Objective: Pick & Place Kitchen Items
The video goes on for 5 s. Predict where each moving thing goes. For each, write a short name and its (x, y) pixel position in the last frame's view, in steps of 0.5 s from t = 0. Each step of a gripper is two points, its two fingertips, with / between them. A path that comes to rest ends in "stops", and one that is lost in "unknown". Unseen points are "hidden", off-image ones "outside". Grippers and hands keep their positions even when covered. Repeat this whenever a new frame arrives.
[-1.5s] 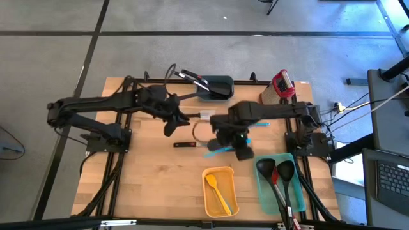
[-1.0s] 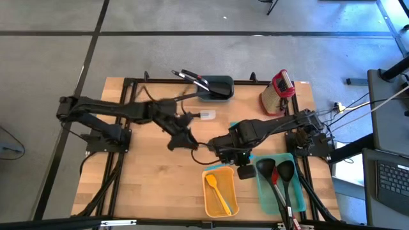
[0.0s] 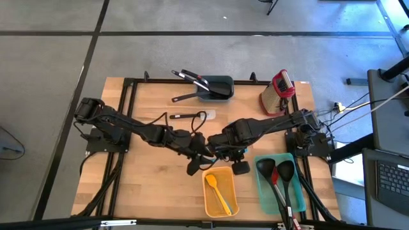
blue silicone spoon spatula: (226, 156) (223, 154) (220, 153) (216, 152) (212, 155) (222, 166) (217, 177) (209, 185) (210, 182) (210, 179) (210, 176)
yellow plastic bin: (220, 192) (220, 192) (220, 192) (220, 192) (220, 192) (220, 192) (220, 192) (220, 192) (219, 189) (217, 184) (215, 178)
yellow silicone spatula: (218, 193) (218, 193) (218, 193) (218, 193) (218, 193) (218, 193) (218, 193) (218, 193) (217, 191) (216, 186) (214, 181)
robot's left gripper: (213, 157)/(213, 163) (211, 152)/(212, 158) (210, 157)/(210, 157) (213, 157)/(213, 158) (213, 165)/(213, 165) (220, 182)/(220, 182) (219, 205)/(219, 205) (206, 200)/(206, 200) (204, 194)/(204, 194) (191, 181)/(191, 182) (195, 181)/(196, 181)
robot's right gripper: (233, 158)/(233, 157) (227, 155)/(227, 154) (224, 156)/(224, 154) (221, 143)/(220, 133) (219, 146)/(220, 134) (225, 137)/(226, 124) (239, 151)/(240, 137) (244, 166)/(247, 152) (240, 174)/(243, 160) (238, 177)/(241, 164) (238, 177)/(241, 164)

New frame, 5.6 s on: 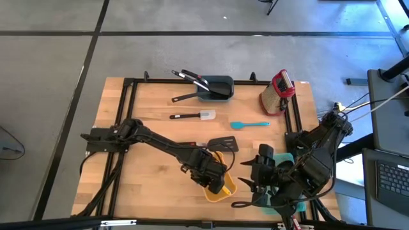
robot's left gripper: (203, 184)/(204, 184) (209, 182)/(213, 185) (214, 183)/(217, 186) (222, 174)/(222, 175) (221, 171)/(221, 171) (219, 169)/(219, 169) (218, 169)/(218, 169) (214, 167)/(214, 167) (231, 162)/(231, 162) (216, 151)/(216, 151) (214, 149)/(214, 149)
robot's right gripper: (239, 177)/(241, 164) (239, 178)/(241, 164) (239, 177)/(241, 164) (238, 177)/(240, 164) (238, 178)/(240, 164) (237, 176)/(240, 163) (236, 174)/(239, 161) (236, 174)/(239, 160) (238, 180)/(240, 166) (234, 185)/(234, 173) (232, 160)/(235, 151)

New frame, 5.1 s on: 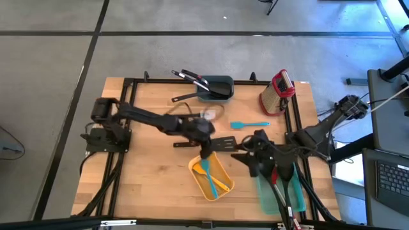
robot's left gripper: (216, 147)/(216, 147) (214, 132)/(214, 132) (215, 129)/(215, 129) stops
robot's right gripper: (231, 156)/(234, 147) (221, 156)/(221, 150) (218, 148)/(218, 143) (239, 134)/(246, 133) (255, 122)/(263, 122) (263, 128)/(269, 129) (266, 124)/(267, 124) (266, 122)/(270, 123) (265, 123)/(272, 124) stops

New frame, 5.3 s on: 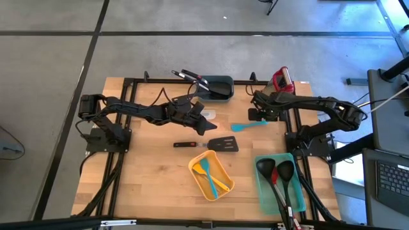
robot's left gripper: (217, 128)/(217, 128) (217, 128)/(217, 128) (217, 128)/(217, 128) (217, 128)/(217, 128) (217, 128)/(217, 128) (216, 128)/(216, 128) (218, 130)/(218, 130) (227, 134)/(229, 131) (225, 132)/(228, 131) stops
robot's right gripper: (259, 120)/(266, 120) (260, 119)/(266, 119) (261, 120)/(267, 120) (261, 122)/(267, 121) (260, 122)/(266, 122) (260, 124)/(266, 123) (262, 125)/(268, 124) (262, 126)/(268, 125) (261, 126)/(267, 126) (264, 126)/(270, 126) (269, 120)/(276, 120)

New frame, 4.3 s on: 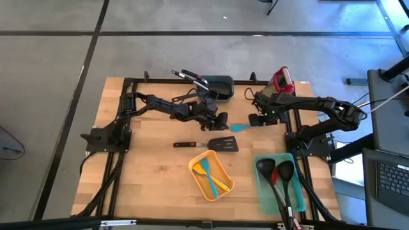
robot's right gripper: (259, 126)/(265, 125) (268, 121)/(274, 120) stops

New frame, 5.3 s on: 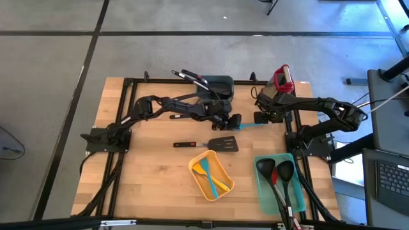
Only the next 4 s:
blue silicone spatula: (247, 125) (247, 125) (247, 124) (247, 125) (244, 125) (233, 130) (225, 139) (224, 144) (223, 149)
robot's left gripper: (232, 132)/(237, 131) (235, 129)/(240, 128) (237, 128)/(240, 128) (239, 130)/(240, 130) (238, 128)/(238, 128) (221, 130)/(221, 130) (214, 134)/(214, 134) (213, 143)/(213, 143) (213, 141)/(213, 141)
robot's right gripper: (266, 123)/(272, 123) (266, 123)/(272, 123) (266, 123)/(272, 123) (266, 123)/(272, 123) (256, 112)/(261, 111) (252, 111)/(255, 108) (247, 144)/(247, 141) (237, 164)/(238, 160) (236, 169)/(236, 168)

